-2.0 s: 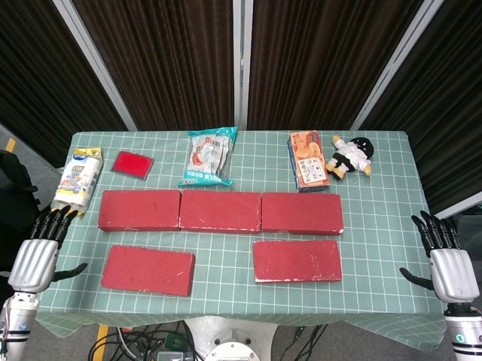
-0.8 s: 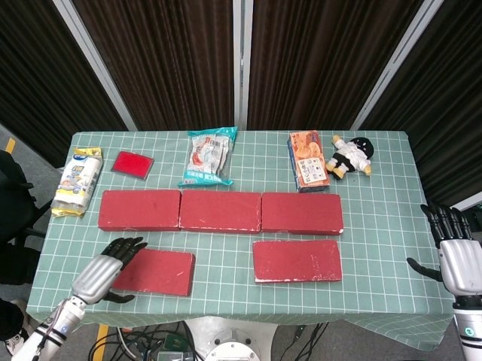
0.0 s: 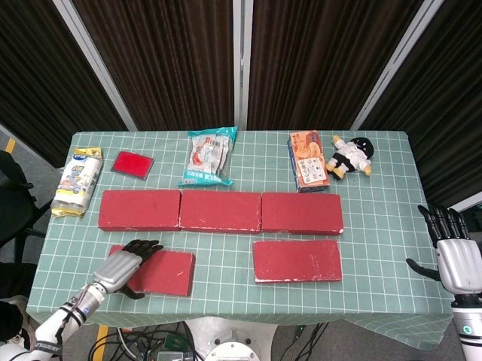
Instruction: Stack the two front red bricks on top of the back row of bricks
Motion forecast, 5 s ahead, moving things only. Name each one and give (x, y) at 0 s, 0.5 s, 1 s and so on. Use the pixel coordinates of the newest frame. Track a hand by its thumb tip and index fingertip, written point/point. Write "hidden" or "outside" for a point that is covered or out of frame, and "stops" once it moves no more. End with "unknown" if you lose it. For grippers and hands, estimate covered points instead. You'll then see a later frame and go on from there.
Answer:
red brick: (148, 270) (148, 270) (149, 267) (149, 268) (151, 264) (158, 230) (170, 204) (177, 206) stops
left robot hand: (144, 295)/(163, 247) (152, 296)/(171, 248) (155, 291)/(172, 244) (155, 292)/(171, 244) (157, 288)/(173, 240) (164, 254)/(180, 205) (177, 225)/(190, 179) (182, 227)/(198, 183) stops
right robot hand: (407, 259)/(419, 205) (406, 260)/(418, 207) (407, 261)/(419, 208) (408, 260)/(422, 208) (410, 259)/(425, 207) (414, 255)/(432, 203) (416, 254)/(437, 202) (419, 254)/(441, 202) (419, 254)/(441, 202) (417, 255)/(438, 203) (417, 255)/(437, 204)

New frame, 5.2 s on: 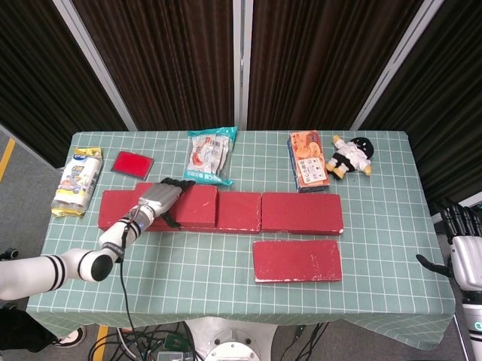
left robot hand: (179, 226)/(195, 182) (180, 226)/(195, 183) (180, 228)/(195, 184) (179, 227)/(194, 182) (160, 226)/(169, 177) (119, 237)/(118, 184) (87, 264)/(81, 211) (84, 269)/(76, 216) (84, 272)/(76, 219) stops
right robot hand: (416, 256)/(436, 204) (415, 256)/(434, 204) (416, 256)/(435, 204) (417, 256)/(437, 204) (405, 261)/(414, 208) (371, 274)/(359, 223) (332, 290)/(306, 245) (319, 285)/(298, 239) (313, 287)/(294, 241) stops

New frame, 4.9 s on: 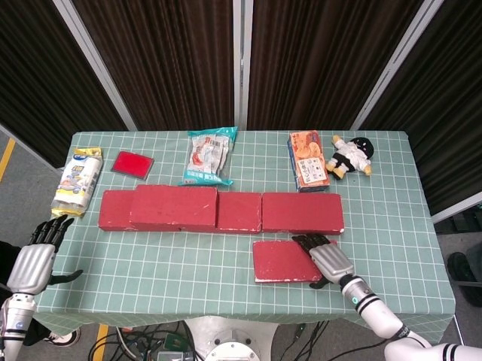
red brick with chipped edges: (297, 261) (295, 264) (288, 243) (276, 202) (265, 208) (261, 208) (259, 208) stops
right robot hand: (310, 285)/(292, 238) (308, 287)/(291, 238) (303, 268)/(287, 216) (291, 225)/(276, 175) (280, 228)/(262, 181) (276, 227)/(258, 180) (273, 227)/(255, 181) (272, 227)/(254, 181) stops

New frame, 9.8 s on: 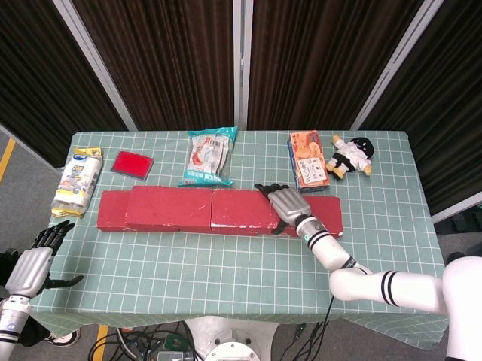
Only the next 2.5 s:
left robot hand: (83, 277)/(75, 223) (83, 277)/(74, 223) (81, 274)/(71, 221) (81, 275)/(72, 221) (75, 278)/(64, 224) (70, 280)/(58, 226)
right robot hand: (272, 232)/(255, 186) (272, 234)/(254, 188) (278, 228)/(262, 180) (337, 242)/(332, 188) (384, 264)/(389, 210) (409, 278)/(419, 226)

